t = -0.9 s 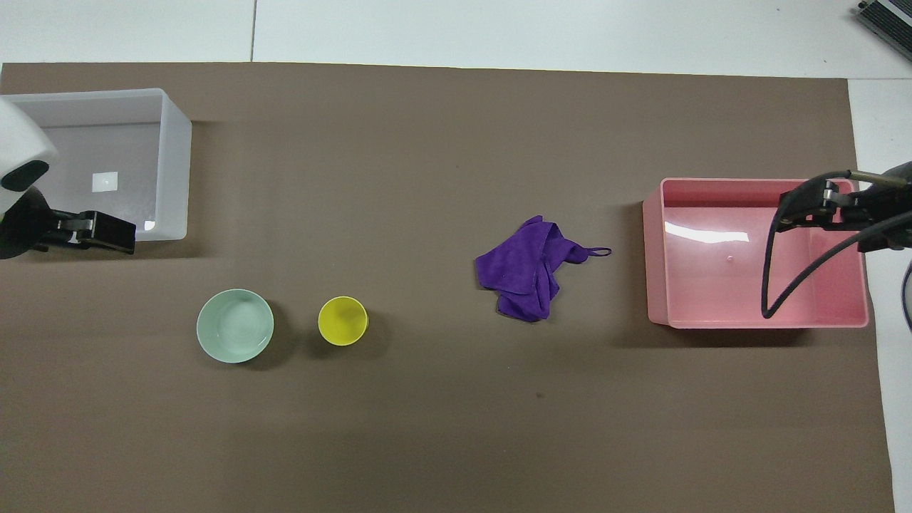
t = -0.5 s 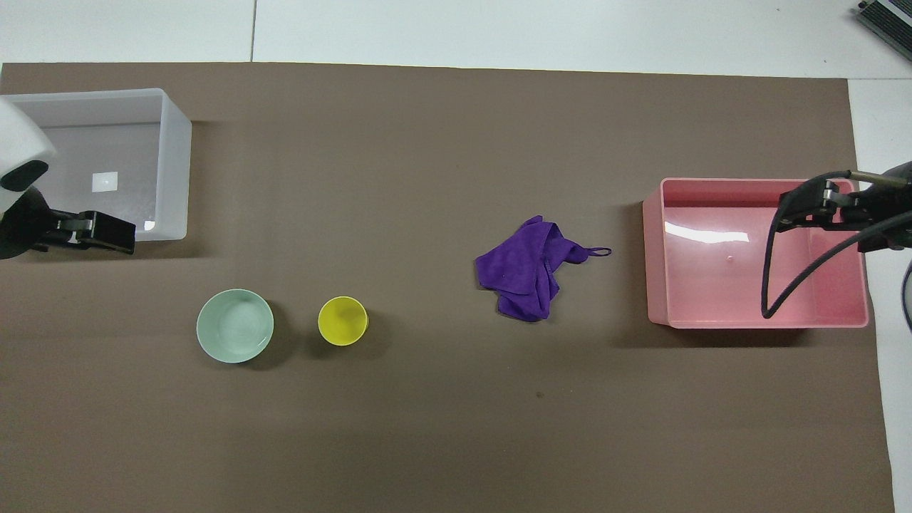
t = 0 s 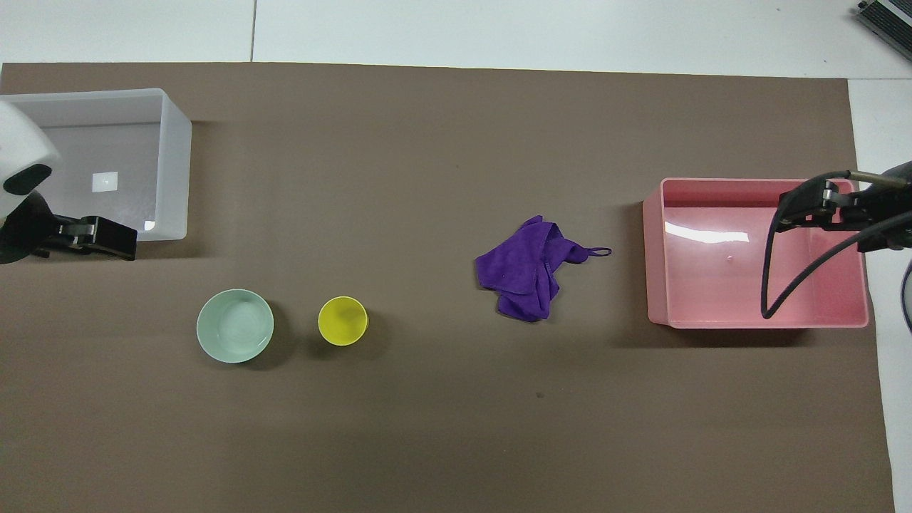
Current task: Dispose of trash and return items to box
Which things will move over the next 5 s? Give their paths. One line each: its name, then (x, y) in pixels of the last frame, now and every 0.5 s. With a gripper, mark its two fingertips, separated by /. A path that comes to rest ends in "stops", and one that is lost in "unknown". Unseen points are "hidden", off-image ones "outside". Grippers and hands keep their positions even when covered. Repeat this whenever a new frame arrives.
mint green bowl: (235, 325) (235, 325) (235, 325) (235, 325) (235, 325) (243, 326) (205, 282) (131, 213) (98, 194) (98, 201) (98, 201)
purple cloth: (530, 268) (530, 268) (530, 268) (530, 268) (530, 268) (530, 268) (530, 268) (530, 267) (544, 263) (600, 246) (699, 230)
robot's left gripper: (127, 249)/(46, 247) (147, 263)/(71, 260) (175, 277)/(105, 272) (225, 303)/(168, 298) (235, 325)/(189, 322) (219, 324)/(215, 324) (176, 278)/(174, 278) (96, 203)/(94, 202) (66, 188)/(63, 187) (72, 197)/(70, 197) (70, 195)/(68, 195)
robot's right gripper: (860, 243)/(782, 225) (860, 243)/(781, 225) (855, 231)/(778, 213) (762, 219)/(693, 200) (665, 230)/(604, 214) (606, 252)/(551, 241) (557, 258)/(506, 250) (548, 270)/(504, 266) (538, 263)/(532, 263) (599, 245)/(594, 245) (707, 227)/(702, 226)

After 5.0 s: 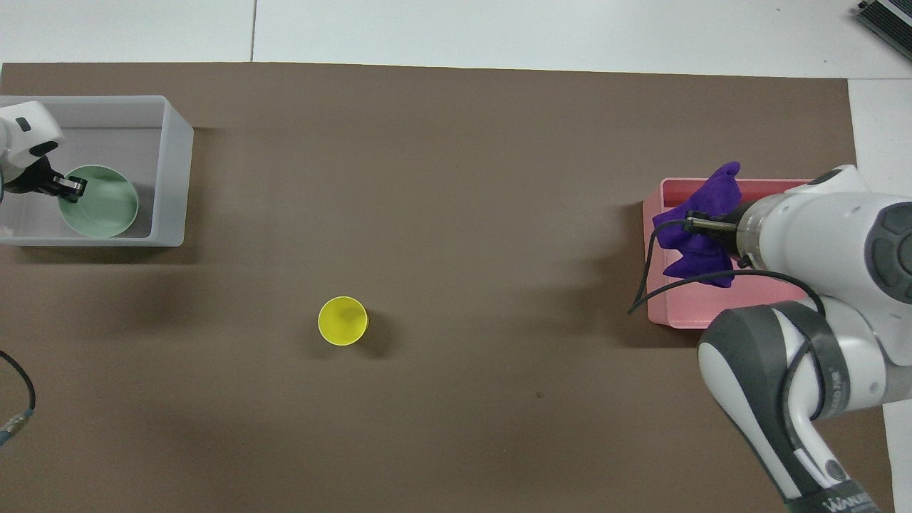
yellow cup: (342, 321) (342, 321) (342, 321) (342, 321) (342, 321) (342, 321) (338, 315) (267, 272) (112, 211) (68, 192) (93, 207)
purple cloth: (703, 229) (747, 239) (741, 263) (719, 261) stops
robot's left gripper: (71, 195)/(68, 194) (88, 186)/(66, 182) (88, 184)/(29, 173) (182, 221)/(131, 205) (294, 280)/(244, 267) (344, 316)/(297, 303) (334, 318)/(322, 314) (275, 271)/(273, 271) (83, 201)/(81, 200) (54, 186)/(52, 185) (85, 203)/(81, 202)
robot's right gripper: (709, 227)/(704, 226) (756, 235)/(751, 234) (749, 260)/(742, 258) (786, 245)/(745, 229) (804, 229)/(742, 201) (803, 231)/(735, 206) (809, 225)/(736, 204) (806, 228)/(733, 209) stops

